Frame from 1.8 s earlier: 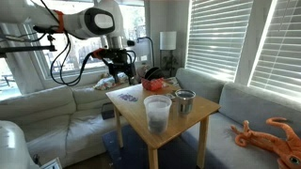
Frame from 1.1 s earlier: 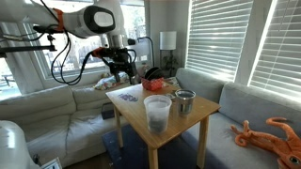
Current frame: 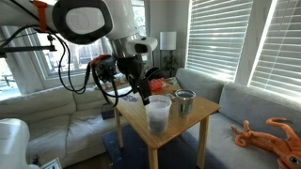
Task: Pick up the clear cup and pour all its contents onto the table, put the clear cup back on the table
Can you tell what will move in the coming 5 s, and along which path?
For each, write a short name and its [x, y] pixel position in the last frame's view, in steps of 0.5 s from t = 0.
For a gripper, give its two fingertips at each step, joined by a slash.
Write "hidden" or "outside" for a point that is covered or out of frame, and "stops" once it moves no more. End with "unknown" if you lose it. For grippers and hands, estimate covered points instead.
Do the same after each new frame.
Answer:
clear plastic cup: [158, 114] [158, 114] [158, 114] [158, 114] [158, 114] [157, 114] [157, 113] [157, 111] [155, 103] [151, 87] [151, 88]
long wooden block: [158, 125] [158, 125] [158, 125] [158, 125] [158, 125] [158, 125] [158, 125] [158, 123] [156, 115] [153, 97] [153, 98]
small black toy: [155, 123] [155, 123] [155, 123] [155, 123] [155, 123] [155, 123] [155, 122] [155, 121] [153, 112] [149, 93] [149, 95]
dark grey chunky piece: [160, 125] [160, 125] [160, 125] [160, 125] [160, 125] [160, 125] [160, 124] [160, 122] [159, 114] [155, 96] [155, 97]
gripper: [147, 104]/[137, 93] [151, 102]/[141, 91] [152, 102]/[142, 91] [162, 108]/[152, 96] [168, 116]/[160, 107] [166, 114]/[164, 113] [165, 111]/[165, 111] [165, 111]/[164, 110] [162, 95]/[161, 95] [157, 77]/[156, 77] [158, 77]/[158, 77]

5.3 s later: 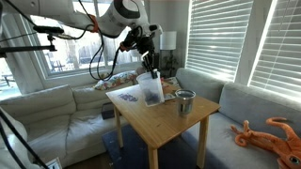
clear plastic cup: [150, 88] [143, 84] [143, 85] [139, 85] [147, 85] [149, 78] [149, 69] [149, 61] [144, 56] [154, 52] [160, 48]
long wooden block: [152, 99] [145, 95] [145, 96] [140, 93] hidden hidden hidden [136, 104] stops
small black toy: [149, 95] [143, 90] [143, 92] [139, 89] hidden hidden hidden [118, 93] stops
dark grey chunky piece: [154, 98] [147, 91] [147, 93] [143, 91] [147, 89] [149, 91] [152, 93] [154, 96] stops
gripper: [156, 78]/[156, 78] [148, 72]/[147, 72] [148, 73]/[148, 73] [141, 73]/[141, 74] [149, 75]/[149, 76] [152, 65]/[152, 66] [153, 62]/[153, 63] [149, 49]/[149, 50] [142, 42]/[142, 43] [152, 37]/[152, 38] [158, 37]/[158, 37]

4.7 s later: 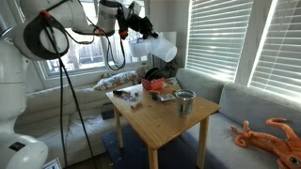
clear plastic cup: [160, 47] [160, 49] [166, 47] [173, 60] [179, 67] [185, 71] [190, 75] [195, 83] [200, 92] [204, 97] [206, 95]
gripper: [157, 35]/[157, 36] [158, 37]/[158, 38] [160, 36]/[160, 36] [171, 59]/[171, 59] [173, 61]/[173, 61] [186, 69]/[186, 69] [187, 74]/[187, 73] [194, 81]/[194, 81] [197, 94]/[198, 94] [199, 96]/[199, 95] [203, 93]/[204, 93]

